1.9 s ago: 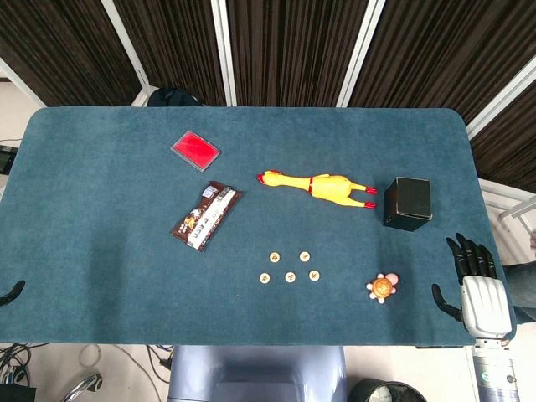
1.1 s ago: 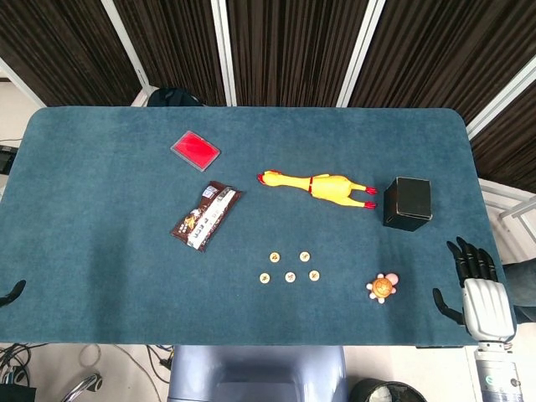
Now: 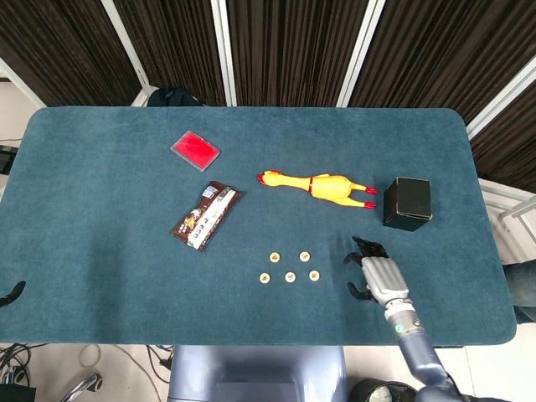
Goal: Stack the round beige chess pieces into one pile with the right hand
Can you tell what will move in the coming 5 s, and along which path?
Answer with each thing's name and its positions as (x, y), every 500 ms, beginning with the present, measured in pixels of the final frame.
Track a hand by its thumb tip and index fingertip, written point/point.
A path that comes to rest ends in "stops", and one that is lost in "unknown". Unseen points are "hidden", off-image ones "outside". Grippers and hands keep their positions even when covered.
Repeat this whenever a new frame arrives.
round beige chess piece: (314, 276) (314, 276) (314, 276) (314, 276) (315, 276) (308, 274) (288, 274) stops
right robot hand: (349, 284)/(345, 261) (331, 281)/(327, 263) (321, 283)/(317, 266) (316, 283)/(313, 269) (316, 281)/(314, 270) (309, 280)/(308, 268) (289, 280)/(288, 268) stops

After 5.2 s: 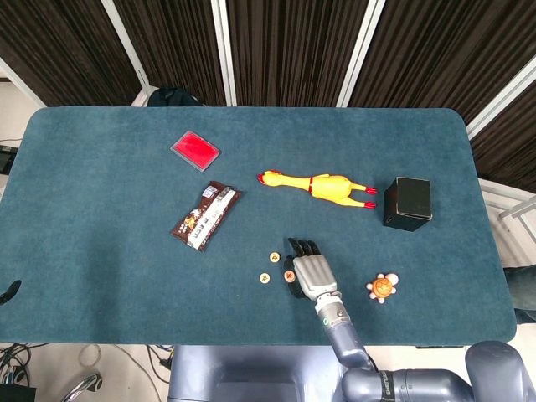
round beige chess piece: (265, 278) (265, 278) (265, 278) (265, 278) (265, 278) (265, 278) (265, 279) (265, 279) (267, 278) (276, 270) (287, 273)
right robot hand: (291, 282)/(288, 271) (290, 285)/(286, 270) (291, 286)/(286, 270) (290, 284)/(287, 271) (277, 285)/(272, 270) (269, 283)/(265, 271) (267, 284)/(265, 273) (267, 284)/(265, 273) (269, 283)/(266, 272) (278, 276)/(275, 264) (290, 279)/(287, 267)

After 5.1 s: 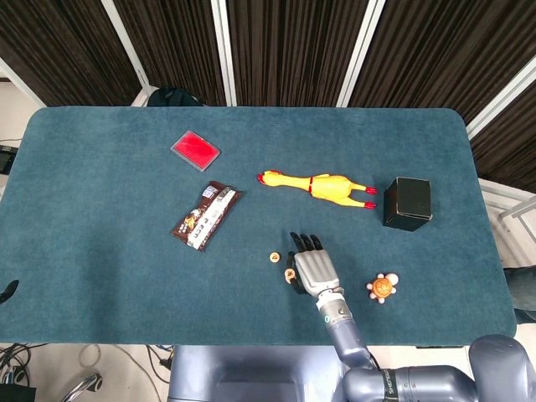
right robot hand: (292, 280)/(290, 268) (292, 283)/(290, 272) (292, 284)/(290, 273) (293, 284)/(290, 273) (293, 283)/(291, 272) (293, 283)/(291, 271) (293, 283)/(291, 271) (293, 284)/(290, 271) (290, 279)/(284, 262) (282, 270)/(276, 249) (278, 265)/(272, 246)

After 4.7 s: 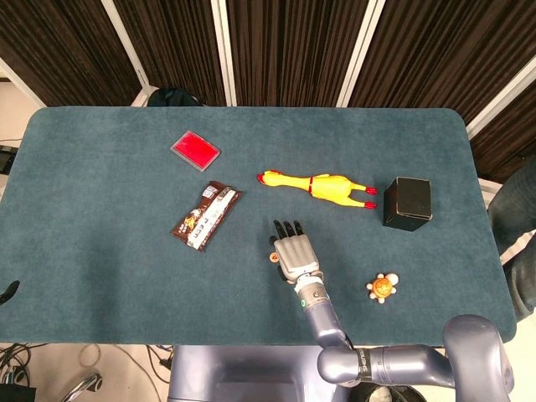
round beige chess piece: (275, 257) (275, 257) (275, 257) (275, 258) (275, 259) (273, 261) (275, 259) (287, 263) (295, 271) (292, 276) (291, 276)
right robot hand: (279, 266)/(272, 245) (277, 264)/(271, 247) (277, 262)/(273, 251) (277, 263)/(274, 253) (277, 264)/(274, 254) (276, 266)/(273, 255) (277, 264)/(275, 253) (290, 269)/(287, 257) (298, 277)/(295, 265) (295, 281)/(292, 269) (294, 282)/(291, 270)

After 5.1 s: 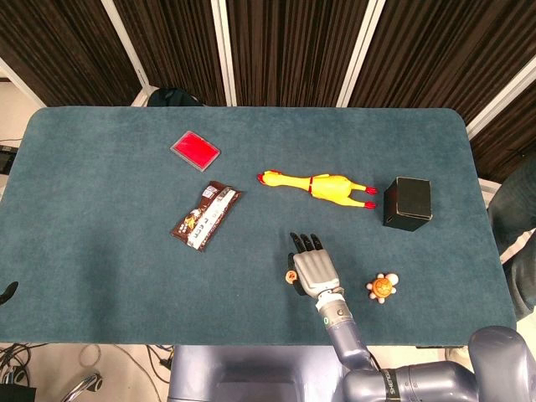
right robot hand: (294, 281)/(291, 270) (294, 282)/(291, 271) (295, 283)/(291, 271) (295, 283)/(292, 271) (296, 282)/(292, 269) (308, 278)/(303, 258) (319, 272)/(314, 246) (312, 269)/(308, 248) (306, 266)/(303, 249) stops

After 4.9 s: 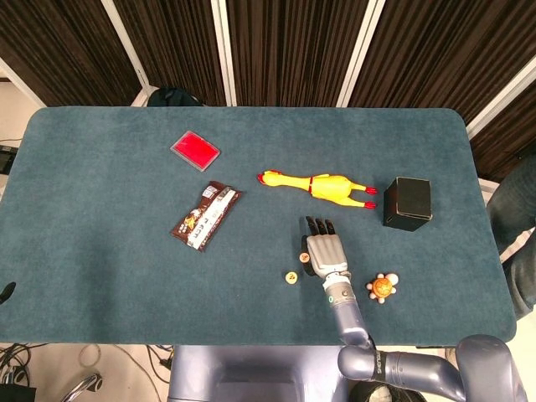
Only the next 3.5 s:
round beige chess piece: (305, 257) (304, 256) (295, 263) (293, 270) (292, 274) stops
right robot hand: (306, 263)/(304, 251) (306, 261)/(304, 250) (297, 269)/(294, 257) (296, 276)/(292, 264) (295, 280)/(291, 267) stops

